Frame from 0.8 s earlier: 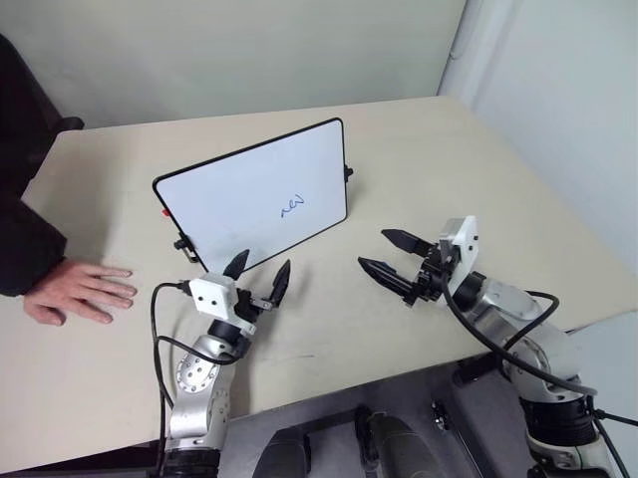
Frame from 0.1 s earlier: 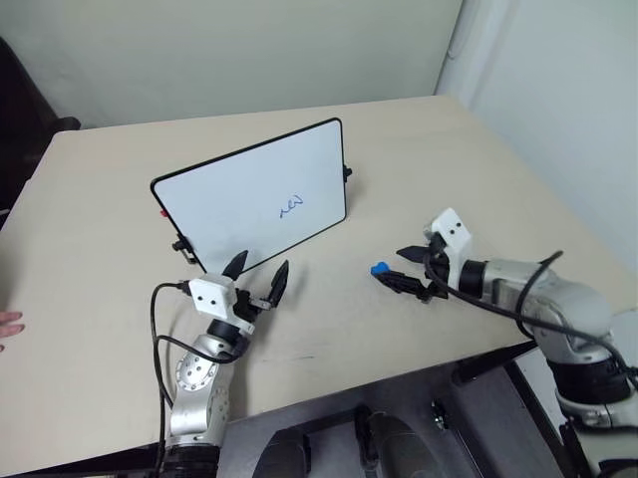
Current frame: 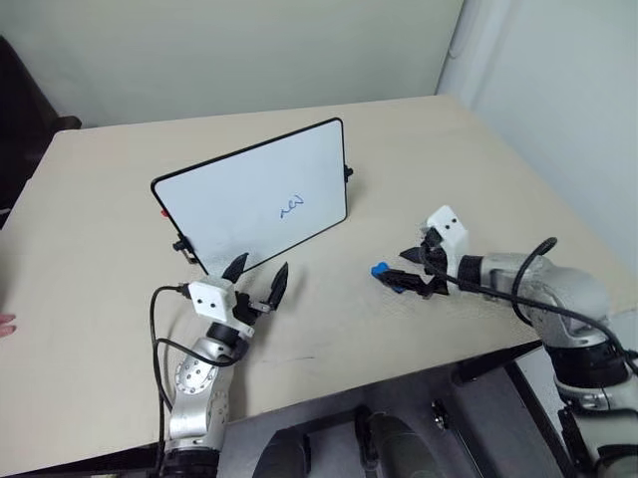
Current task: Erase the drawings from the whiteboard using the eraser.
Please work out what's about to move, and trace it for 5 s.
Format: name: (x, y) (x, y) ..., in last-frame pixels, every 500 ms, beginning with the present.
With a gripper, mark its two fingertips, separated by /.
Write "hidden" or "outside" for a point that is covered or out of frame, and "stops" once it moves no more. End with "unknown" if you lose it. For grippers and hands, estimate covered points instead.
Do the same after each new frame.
blue eraser: (389, 277) (392, 278) (395, 276) (352, 234) (326, 200) (291, 203) (265, 210) (284, 211) (282, 213) (250, 221) (262, 227)
right gripper: (374, 275)/(399, 254) (380, 283)/(401, 264) (386, 280)/(400, 270) (343, 239)/(356, 236) (323, 207)/(334, 196) (287, 209)/(299, 200) (261, 215)/(273, 207) (278, 215)/(291, 208) (277, 217)/(289, 209) (246, 226)/(258, 217) (257, 231)/(269, 222)

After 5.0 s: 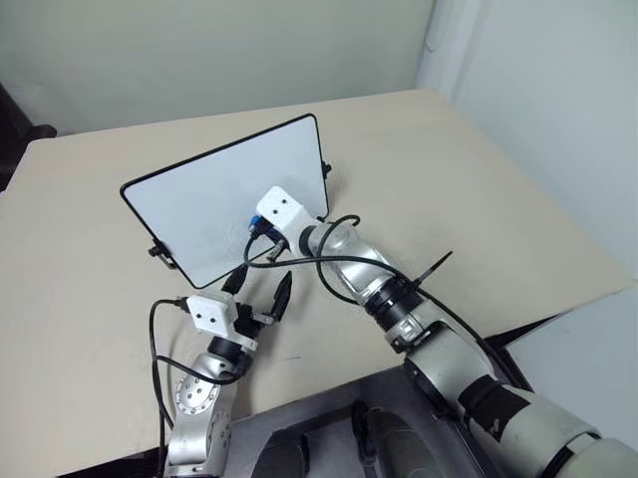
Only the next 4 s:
blue eraser: (262, 227) (275, 213) (296, 210) (288, 210) (268, 214) (261, 215) (308, 233) (354, 252) (372, 262)
right gripper: (257, 231)/(269, 222) (270, 217)/(282, 208) (290, 213)/(303, 206) (282, 213)/(295, 206) (262, 218)/(275, 210) (256, 220)/(268, 211) (304, 238)/(315, 229) (351, 257)/(362, 248) (369, 267)/(380, 258)

